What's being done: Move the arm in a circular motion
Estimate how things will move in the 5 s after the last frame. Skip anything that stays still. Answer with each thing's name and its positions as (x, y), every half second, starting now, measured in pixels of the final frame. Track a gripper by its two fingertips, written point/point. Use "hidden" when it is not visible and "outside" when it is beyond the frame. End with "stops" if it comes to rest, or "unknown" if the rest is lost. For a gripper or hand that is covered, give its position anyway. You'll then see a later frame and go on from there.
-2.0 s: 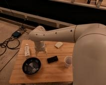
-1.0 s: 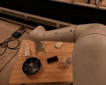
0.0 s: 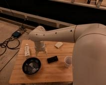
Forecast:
robot's right gripper: (37, 56)/(47, 54) (37, 56)/(47, 54) (37, 56)/(47, 54) (37, 56)/(47, 54) (37, 56)/(47, 54) (37, 56)/(47, 54) (37, 56)/(47, 54) (37, 56)/(47, 54) (38, 55)/(48, 54) (44, 50)/(54, 50) (45, 43)/(55, 42)

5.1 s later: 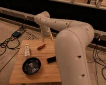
robot's right gripper: (44, 43)/(54, 42) (34, 45)/(44, 43) (29, 53)/(39, 50) (37, 56)/(48, 54) (48, 51)/(59, 52) (51, 45)/(61, 45) (44, 42)/(53, 42) (32, 46)/(41, 44) (26, 55)/(36, 51) (32, 61)/(43, 57) (42, 57)/(53, 56)

